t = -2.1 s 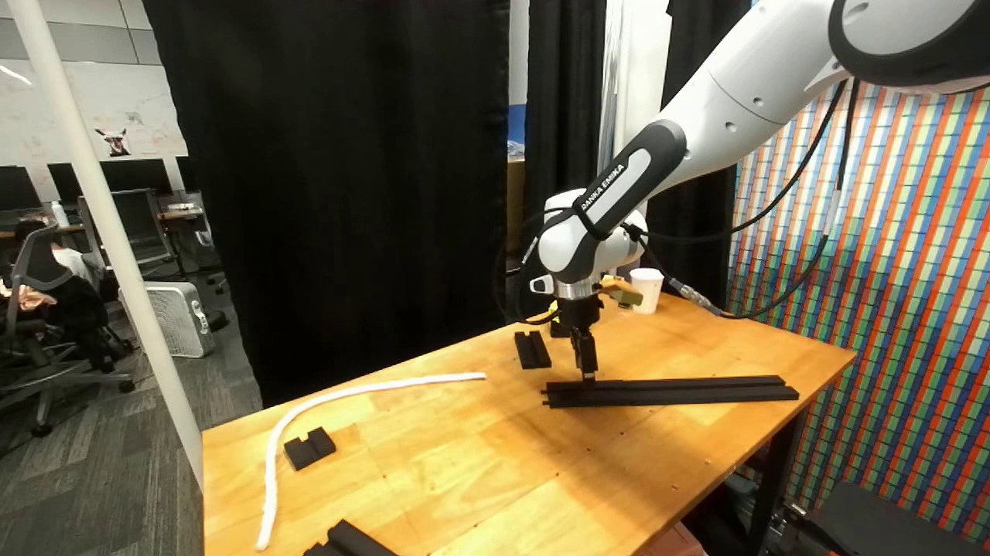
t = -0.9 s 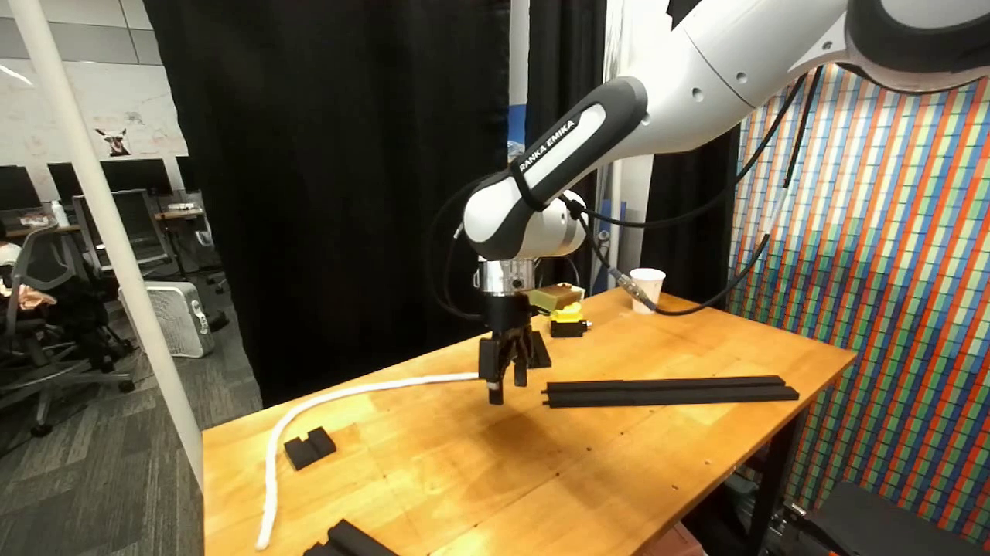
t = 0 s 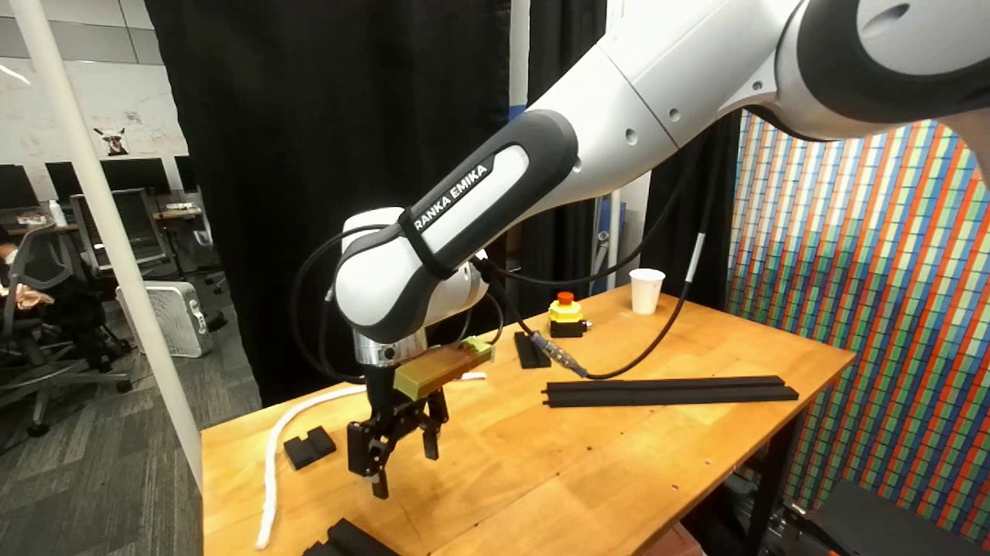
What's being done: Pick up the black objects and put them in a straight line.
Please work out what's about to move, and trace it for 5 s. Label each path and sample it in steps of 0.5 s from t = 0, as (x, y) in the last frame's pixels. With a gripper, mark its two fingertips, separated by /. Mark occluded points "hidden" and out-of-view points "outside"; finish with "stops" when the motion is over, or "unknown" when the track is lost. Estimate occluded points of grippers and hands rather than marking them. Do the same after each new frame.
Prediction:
short black track piece: (357, 554) (357, 554) (357, 554) (357, 554) (357, 554) (357, 554) (357, 554) (359, 554) (384, 550) (422, 503) (471, 422)
gripper: (432, 455)/(386, 490) (410, 487)/(357, 531) (389, 526)/outside (386, 533)/outside (398, 528)/outside (404, 532)/outside (402, 543)/outside (404, 544)/outside (406, 537)/outside (446, 489)/(424, 529) (490, 407)/(481, 436)

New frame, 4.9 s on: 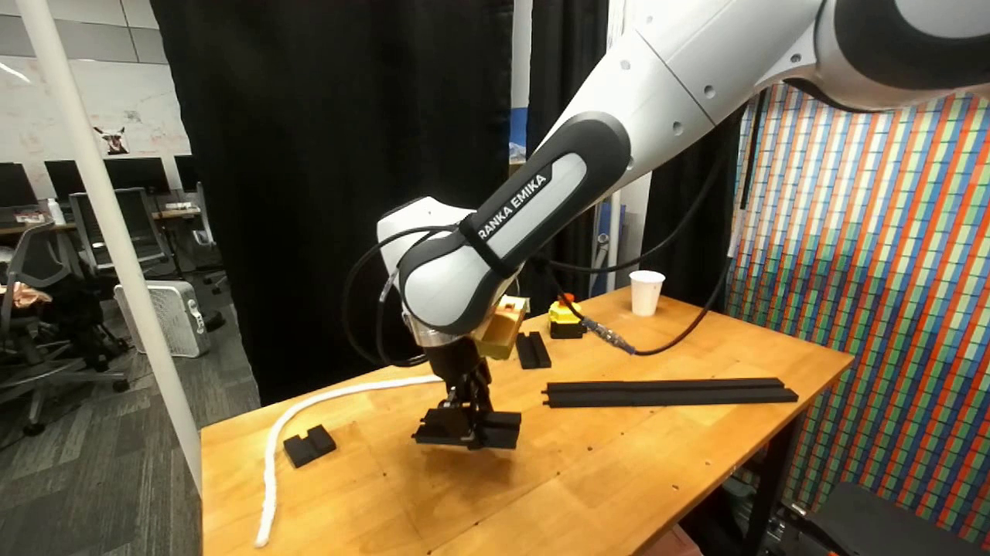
short black track piece: (467, 429) (496, 380) (507, 374) (505, 377) (503, 381) (501, 385) (503, 389) stops
gripper: (486, 417)/(475, 447) (511, 369)/(508, 391) (519, 364)/(521, 383) (522, 374)/(525, 391) (516, 375)/(517, 390) (514, 378)/(514, 394) (516, 381)/(515, 396) stops

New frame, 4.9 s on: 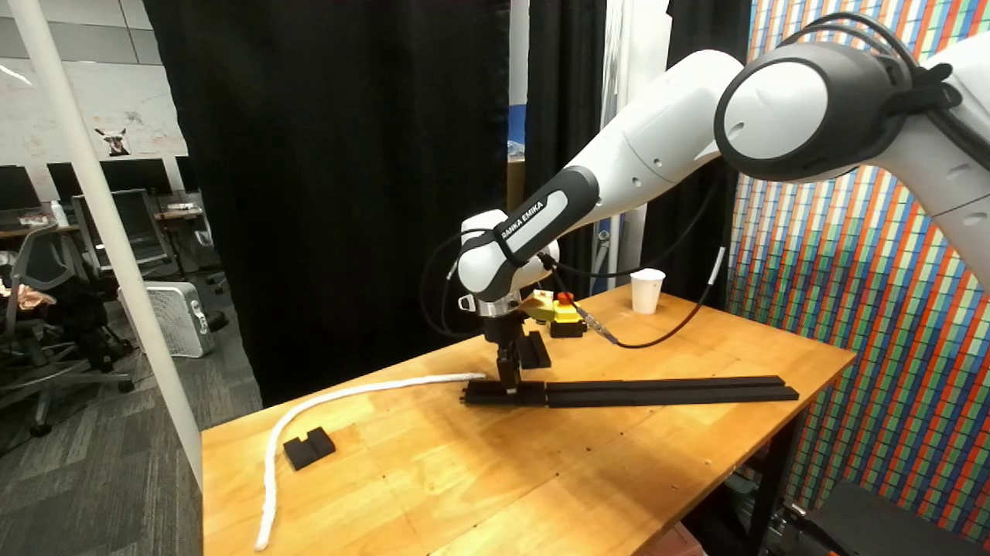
gripper: (518, 386)/(517, 402) (518, 389)/(519, 406) (518, 391)/(520, 408) (518, 391)/(519, 409) (520, 391)/(524, 410) (525, 391)/(530, 410) (530, 391)/(537, 418) (533, 391)/(537, 417) (537, 390)/(537, 410) (542, 388)/(541, 413) (553, 380)/(551, 405)

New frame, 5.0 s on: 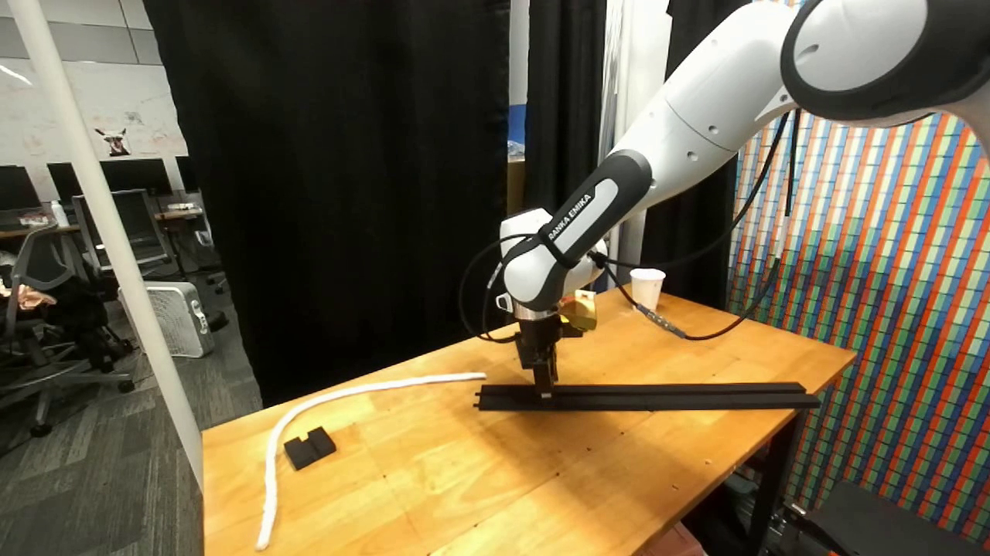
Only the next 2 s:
gripper: (553, 380)/(551, 405) (571, 332)/(559, 352) (633, 317)/(603, 330) (736, 304)/(698, 322) (839, 300)/(805, 326)

